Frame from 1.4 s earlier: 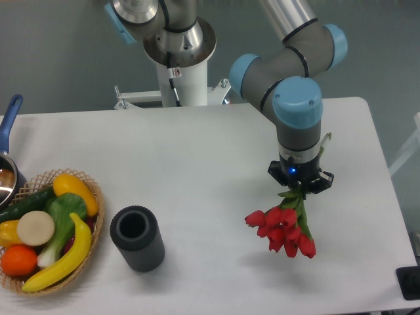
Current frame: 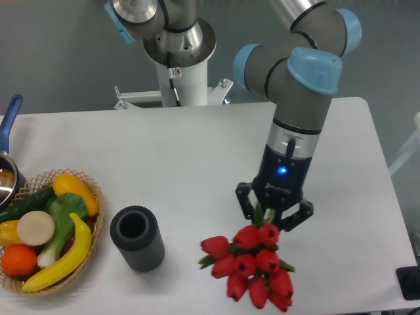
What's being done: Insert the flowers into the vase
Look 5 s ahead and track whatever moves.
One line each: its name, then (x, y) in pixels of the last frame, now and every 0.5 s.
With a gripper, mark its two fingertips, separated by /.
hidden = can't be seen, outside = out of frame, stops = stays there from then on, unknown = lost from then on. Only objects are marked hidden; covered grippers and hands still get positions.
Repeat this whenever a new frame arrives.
red tulip bouquet: (253, 259) (168, 255) (95, 223) (74, 196) (72, 182) (85, 202) (98, 213) (111, 213) (129, 202) (129, 198) (129, 202)
dark grey ribbed vase: (138, 239) (138, 239) (138, 239) (138, 239) (138, 239) (138, 239) (138, 239) (138, 240) (138, 241) (149, 243) (156, 244)
gripper: (261, 243)/(261, 243) (200, 255)/(200, 255) (113, 235)/(113, 235) (92, 205)/(92, 205) (92, 201)/(92, 201) (105, 218)/(104, 217) (113, 229)/(109, 223) (123, 239)/(110, 219) (146, 229)/(120, 194) (155, 213)/(128, 181) (154, 221)/(127, 189)

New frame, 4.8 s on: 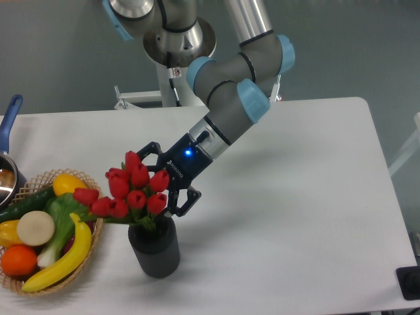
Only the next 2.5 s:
red tulip bouquet: (129, 196) (128, 209) (148, 237) stops
dark grey ribbed vase: (154, 245) (158, 243) (164, 246) stops
gripper: (155, 221)/(127, 188) (157, 225)/(130, 193) (164, 226)/(137, 195) (171, 221)/(142, 190) (246, 201)/(208, 179) (340, 188)/(300, 180)

